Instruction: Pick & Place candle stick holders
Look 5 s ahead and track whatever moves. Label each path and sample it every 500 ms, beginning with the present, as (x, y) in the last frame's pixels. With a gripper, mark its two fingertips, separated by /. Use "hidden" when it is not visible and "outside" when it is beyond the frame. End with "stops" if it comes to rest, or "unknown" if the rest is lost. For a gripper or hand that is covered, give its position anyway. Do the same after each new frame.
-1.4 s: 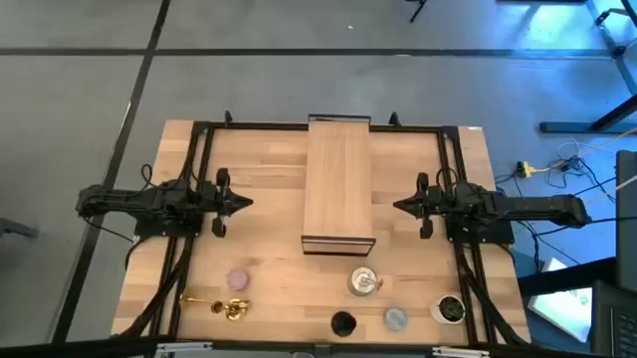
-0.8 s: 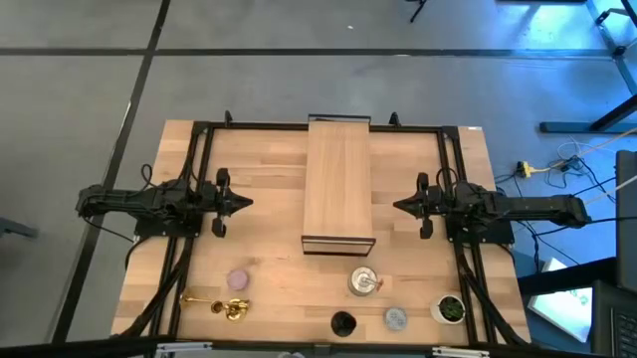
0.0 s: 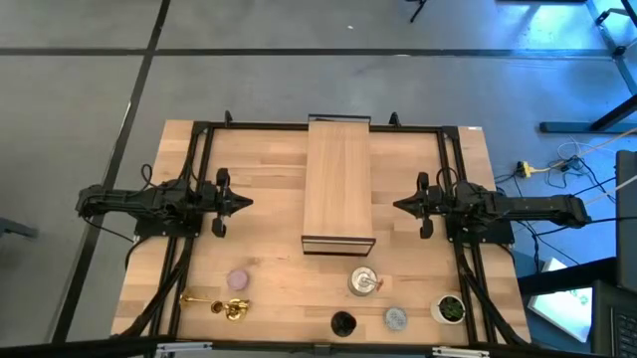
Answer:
robot's left gripper: (253, 202)/(253, 202) (253, 202)/(253, 202) (253, 202)/(253, 203) (247, 192)/(247, 193) (219, 184)/(218, 184) (212, 154)/(212, 154) (213, 168)/(213, 168) (238, 193)/(238, 193) (260, 218)/(260, 218) (244, 243)/(244, 244) (208, 280)/(208, 280)
robot's right gripper: (394, 204)/(394, 204) (402, 193)/(402, 193) (424, 185)/(424, 185) (431, 190)/(431, 190) (422, 207)/(419, 200) (380, 214)/(377, 202) (397, 263)/(397, 251) (399, 296)/(400, 281) (395, 289)/(396, 273) (391, 279)/(394, 264) (391, 280)/(394, 264)

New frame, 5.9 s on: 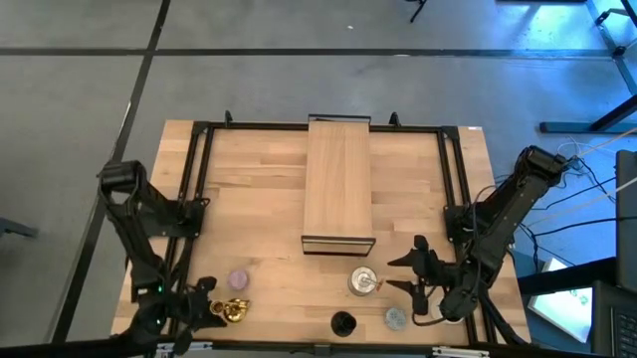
short gold candlestick holder: (229, 310) (229, 310) (229, 310) (229, 311) (230, 312) (230, 312) (234, 316) (249, 298) (276, 244) (303, 190) (313, 183)
long gold candlestick holder: (212, 301) (212, 301) (212, 301) (212, 301) (212, 301) (212, 301) (212, 300) (212, 301) (212, 306) (212, 312) (212, 319)
robot's left gripper: (225, 326)/(225, 326) (227, 329)/(227, 329) (221, 321)/(221, 321) (223, 307)/(223, 314) (231, 309)/(230, 318) (233, 306)/(233, 314) (233, 310)/(233, 310) (253, 292)/(253, 293) (291, 192)/(292, 193) (308, 168)/(308, 169) (312, 177)/(312, 178)
robot's right gripper: (386, 282)/(388, 265) (389, 297)/(387, 279) (390, 299)/(388, 280) (389, 299)/(387, 280) (389, 298)/(387, 280) (389, 299)/(387, 280) (390, 299)/(387, 281) (390, 300)/(387, 281) (379, 266)/(378, 248) (377, 229)/(376, 209) (369, 198)/(370, 182)

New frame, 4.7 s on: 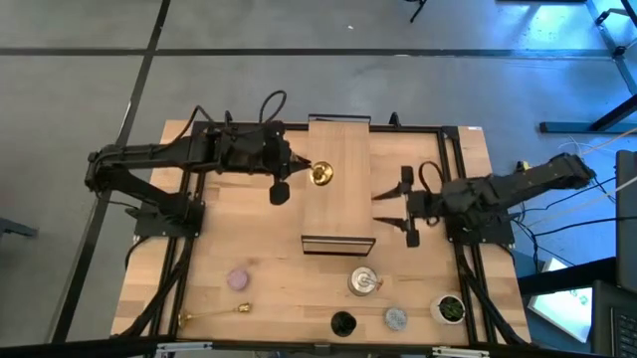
short gold candlestick holder: (314, 168) (315, 189) (327, 190) (330, 186) (332, 186) (333, 186) (335, 180) (341, 163) (356, 159) (362, 153) (364, 149)
robot's left gripper: (310, 163)/(310, 164) (317, 194)/(317, 195) (328, 188)/(328, 188) (332, 184)/(331, 185) (337, 186)/(337, 187) (337, 186)/(337, 187) (333, 184)/(332, 189) (327, 186)/(325, 195) (324, 189)/(323, 197) (301, 141)/(303, 150) (300, 159)/(299, 168)
robot's right gripper: (373, 218)/(372, 199) (364, 187)/(367, 172) (356, 183)/(358, 167) (341, 193)/(341, 177) (333, 195)/(333, 179) (331, 191)/(331, 184) (332, 184)/(332, 183) (335, 169)/(335, 168) (362, 163)/(362, 162) (359, 155)/(359, 154) (365, 141)/(365, 140)

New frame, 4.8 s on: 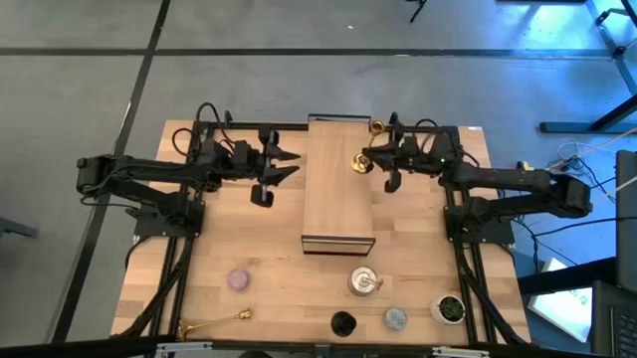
robot's left gripper: (300, 157)/(299, 166) (300, 160)/(299, 169) (301, 160)/(300, 170) (301, 160)/(300, 170) (301, 160)/(300, 170) (301, 160)/(300, 170) (301, 160)/(300, 170) (301, 160)/(300, 170) (301, 161)/(300, 171) (299, 168)/(297, 177) (293, 185)/(290, 195)
robot's right gripper: (363, 149)/(363, 148) (362, 147)/(362, 146) (354, 146)/(354, 145) (354, 147)/(355, 146) (355, 147)/(356, 146) (353, 149)/(353, 148) (352, 150)/(352, 146) (352, 152)/(353, 144) (356, 154)/(358, 140) (374, 174)/(370, 157) (393, 221)/(380, 202)

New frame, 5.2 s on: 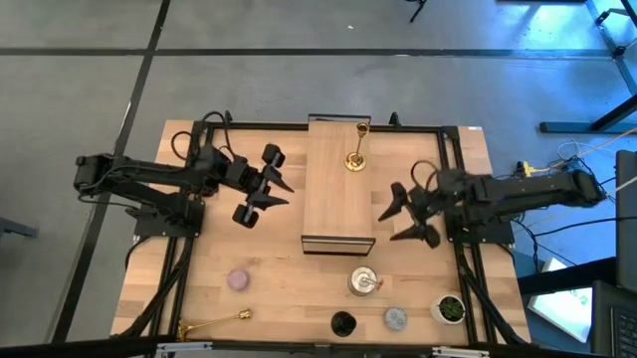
robot's left gripper: (293, 193)/(289, 202) (291, 230)/(287, 240) (306, 244)/(305, 254) (320, 283)/(319, 294) (321, 288)/(320, 299) (320, 265)/(322, 273) (334, 271)/(336, 280) (332, 278)/(334, 288) (336, 284)/(339, 292) (346, 286)/(348, 294) (349, 283)/(350, 291)
robot's right gripper: (390, 240)/(379, 222) (404, 287)/(393, 267) (403, 301)/(397, 280) (385, 291)/(385, 264) (377, 294)/(375, 266) (373, 294)/(372, 267) (374, 295)/(372, 268) (372, 299)/(370, 271) stops

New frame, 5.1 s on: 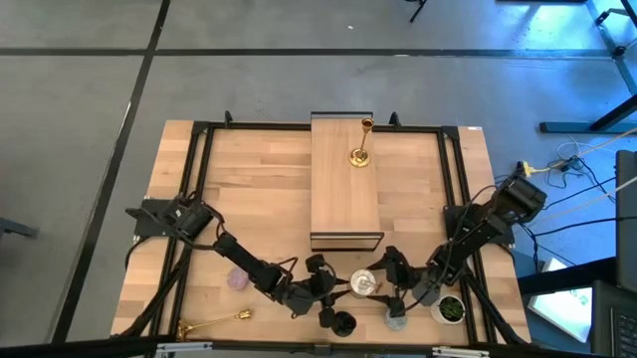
glass jar with silver lid: (362, 283) (365, 291) (366, 291) (371, 283) (377, 274) (383, 266) (373, 228) (363, 190) (363, 177) stops
robot's left gripper: (349, 284)/(350, 291) (352, 288)/(354, 296) (353, 289)/(354, 296) (351, 290)/(352, 298) (333, 282)/(336, 290) (325, 276)/(329, 283) (325, 276)/(329, 283) (298, 253)/(302, 261) (283, 229)/(287, 237) (276, 221)/(279, 229) (281, 221)/(284, 229)
robot's right gripper: (366, 296)/(366, 269) (356, 306)/(354, 278) (356, 304)/(355, 277) (357, 308)/(356, 284) (359, 323)/(355, 294) (369, 278)/(374, 247) (364, 240)/(367, 209) (350, 203)/(351, 176) (348, 190)/(355, 168) stops

